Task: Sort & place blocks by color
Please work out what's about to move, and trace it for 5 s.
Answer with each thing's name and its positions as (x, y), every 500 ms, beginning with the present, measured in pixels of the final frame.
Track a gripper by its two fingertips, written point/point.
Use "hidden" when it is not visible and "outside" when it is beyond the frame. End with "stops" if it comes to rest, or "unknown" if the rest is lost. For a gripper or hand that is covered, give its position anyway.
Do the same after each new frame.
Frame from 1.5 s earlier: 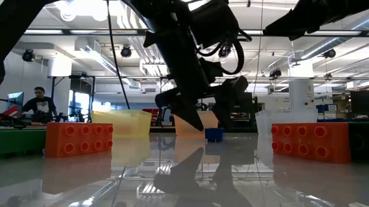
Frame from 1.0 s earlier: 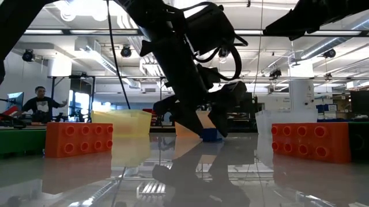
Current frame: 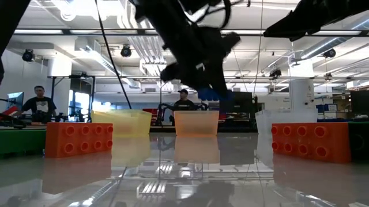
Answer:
blue block: (214, 95) (208, 95) (202, 95) (197, 106) (196, 116) hidden hidden hidden hidden hidden hidden
robot's left gripper: (213, 96)/(221, 94) (196, 70)/(198, 69) (198, 85)/(202, 84) (197, 106)/(202, 105) (197, 111)/(203, 110) (200, 98)/(208, 96) (216, 62)/(223, 56) (206, 56)/(209, 49) (176, 62)/(176, 52) (166, 68)/(165, 61) (165, 70)/(164, 63)
robot's right gripper: (267, 31)/(265, 34) (268, 31)/(265, 34) (267, 31)/(264, 34) (267, 33)/(265, 35) (267, 34)/(265, 36) (268, 34)/(265, 37) (267, 34)/(265, 36) (266, 35)/(265, 39) (251, 24)/(248, 31) (243, 21)/(240, 30) (281, 50)/(279, 55)

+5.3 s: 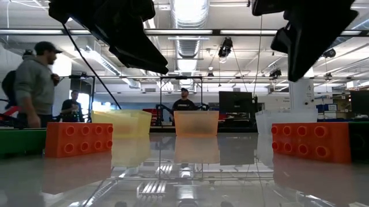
red block: (79, 140) (79, 140) (79, 140) (79, 140) (78, 140) (80, 131) (103, 92) (126, 53) (137, 75) (131, 102) (127, 120)
robot's left gripper: (165, 70)/(164, 64) (164, 72)/(164, 63) (111, 72)/(106, 56) (106, 111)/(98, 104) (100, 123)/(100, 116) (96, 138)/(96, 134) (105, 127)/(104, 124) (141, 55)/(140, 49) (146, 76)/(148, 75) (136, 103)/(140, 103) (140, 114)/(144, 114)
robot's right gripper: (298, 77)/(295, 80) (325, 104)/(319, 106) (284, 98)/(281, 98) (277, 94)/(274, 94) (288, 92)/(284, 92) (287, 93)/(283, 93) (279, 98)/(276, 96) (255, 67)/(252, 66) (258, 30)/(255, 30) (259, 18)/(257, 19) (263, 27)/(261, 28)

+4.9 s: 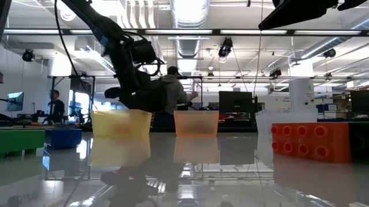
red block: (128, 118) (125, 127) stops
robot's left gripper: (139, 115)/(143, 114) (139, 114)/(146, 113) (139, 110)/(147, 108) (142, 81)/(149, 76) (128, 67)/(129, 58) (106, 82)/(96, 75) (85, 103)/(65, 99) (73, 119)/(38, 118) (77, 122)/(42, 122) (73, 138)/(37, 142) (78, 137)/(43, 142)

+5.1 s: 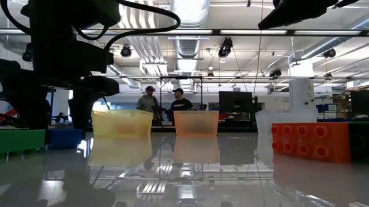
blue block: (65, 139) (89, 128) (135, 77) (176, 12) (172, 1) (172, 1) (172, 1) (172, 1) (171, 3) (182, 17) (197, 42)
robot's left gripper: (77, 137)/(45, 141) (80, 132)/(63, 135) (138, 78)/(130, 81) (174, 23)/(171, 22) (173, 1)/outside outside outside outside (173, 2)/outside (173, 6)/outside (160, 16)/(166, 17)
robot's right gripper: (262, 26)/(260, 27) (262, 26)/(260, 27) (259, 20)/(257, 21) outside/(244, 1) outside outside outside outside outside outside/(174, 0) (191, 37)/(195, 38)

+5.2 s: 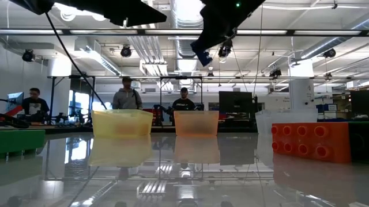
blue block: (202, 53) (197, 76) (198, 105) (195, 121) (193, 131) stops
robot's left gripper: (158, 15)/(164, 18) (139, 8)/(145, 11) (134, 10)/(139, 12) (134, 10)/(139, 12) (131, 28)/(137, 22) (136, 51)/(142, 41) (140, 66)/(147, 52) (143, 46)/(152, 26) (126, 66)/(143, 39) (59, 86)/(85, 74) outside/(22, 91)
robot's right gripper: (196, 50)/(199, 50) (192, 72)/(195, 72) (196, 105)/(198, 104) (195, 110)/(197, 108) (194, 105)/(197, 104) (192, 75)/(193, 76) (200, 63)/(198, 66) (208, 52)/(206, 55) (226, 39)/(224, 42) (229, 41)/(226, 45) (230, 43)/(227, 46)

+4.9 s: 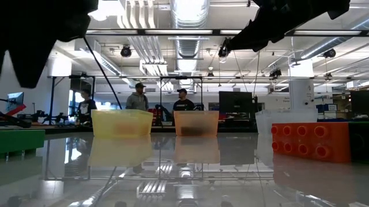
green block: (21, 143) (21, 143) (21, 143) (29, 135) (66, 98) (88, 75) hidden (176, 1) (180, 1) (181, 1) (182, 3)
robot's left gripper: outside/(29, 85) outside/(21, 107) outside/(19, 139) outside/(4, 157) outside/(11, 144) (122, 50)/(127, 42) outside outside outside outside outside
robot's right gripper: (230, 43)/(227, 47) (230, 43)/(227, 46) (230, 43)/(227, 46) (230, 43)/(227, 47) (230, 43)/(227, 47) (226, 35)/(224, 39) outside outside outside outside outside

